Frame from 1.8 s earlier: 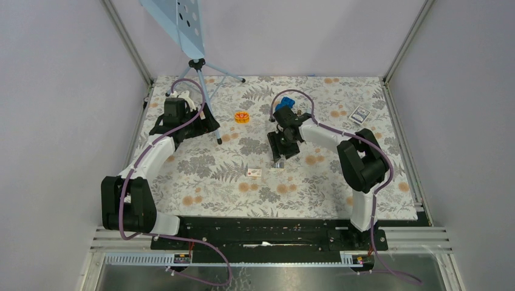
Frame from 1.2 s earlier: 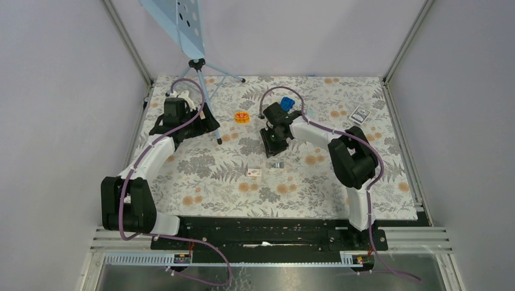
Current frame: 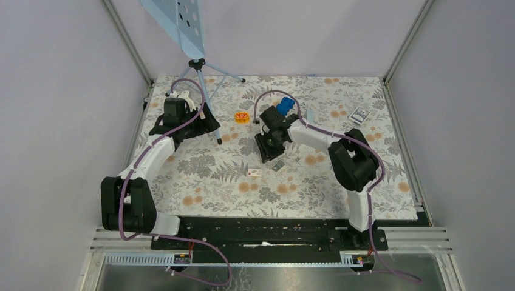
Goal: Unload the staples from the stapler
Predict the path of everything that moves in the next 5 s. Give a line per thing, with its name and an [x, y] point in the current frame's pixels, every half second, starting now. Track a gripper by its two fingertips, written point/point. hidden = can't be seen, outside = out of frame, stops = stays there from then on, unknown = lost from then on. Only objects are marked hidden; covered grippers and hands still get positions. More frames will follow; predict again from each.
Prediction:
right gripper: [263, 163]/[270, 160] [273, 158]/[283, 155] [274, 161]/[284, 158] [275, 164]/[285, 160] [276, 166]/[286, 162] stops

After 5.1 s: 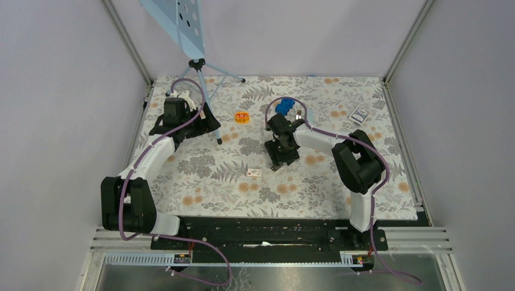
tiny silver staple strip: [295, 159] [295, 159] [295, 159] [295, 159] [295, 159] [296, 159] [297, 159] [296, 158] [286, 160] [277, 163] [276, 165]
right gripper: [274, 166]/[289, 164] [274, 166]/[289, 164] [276, 164]/[290, 161] [289, 158]/[303, 152] [293, 159]/[304, 154] [294, 161]/[302, 156] [295, 161]/[300, 158] [294, 159]/[298, 157] [284, 161]/[288, 159] [275, 165]/[279, 162] [274, 167]/[278, 165]

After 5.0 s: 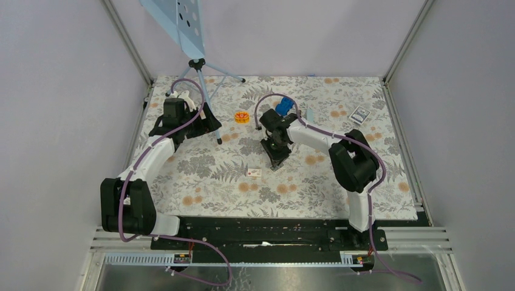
right gripper: [274, 167]/[278, 165] [272, 166]/[279, 163] [271, 163]/[280, 159] [271, 161]/[282, 155] [271, 161]/[281, 155] [270, 161]/[281, 155] stops

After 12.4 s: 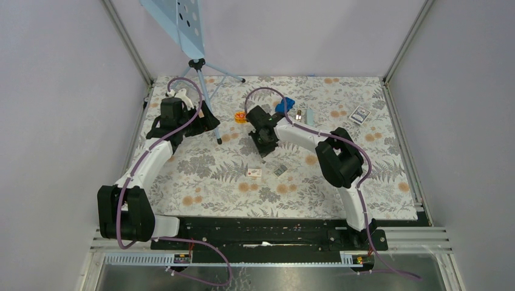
right gripper: [262, 158]/[266, 156] [260, 160]/[269, 155] [260, 160]/[270, 155] [263, 159]/[271, 156] [265, 163]/[274, 159] [265, 165]/[272, 160] [264, 170]/[270, 165] [264, 171]/[269, 168] [263, 169]/[268, 167] [263, 166]/[266, 166] [266, 163]/[269, 162]

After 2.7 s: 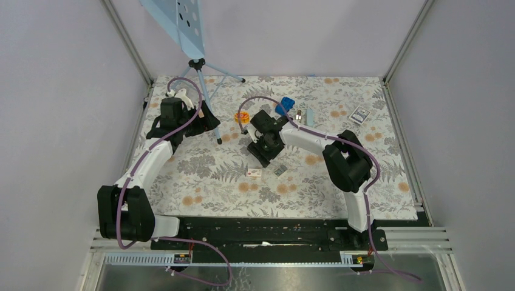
tiny silver staple strip: [265, 166] hidden hidden [264, 166] [264, 165] [273, 159] [280, 151] [279, 142] [279, 133] stops
left gripper: [220, 123]/[204, 100] [220, 123]/[204, 100] [220, 123]/[204, 100] [220, 123]/[204, 100] [220, 123]/[204, 100] [220, 123]/[204, 100] [222, 121]/[204, 100] [235, 128]/[219, 107] [253, 141]/[242, 121] [267, 148]/[260, 127] [273, 146]/[268, 127]
right gripper: [265, 167]/[270, 162] [264, 173]/[270, 168] [264, 170]/[268, 167] [263, 168]/[267, 167] [263, 165]/[266, 165] [272, 159]/[275, 158] [280, 150]/[283, 150] [278, 142]/[280, 143] [278, 133]/[279, 134] stops

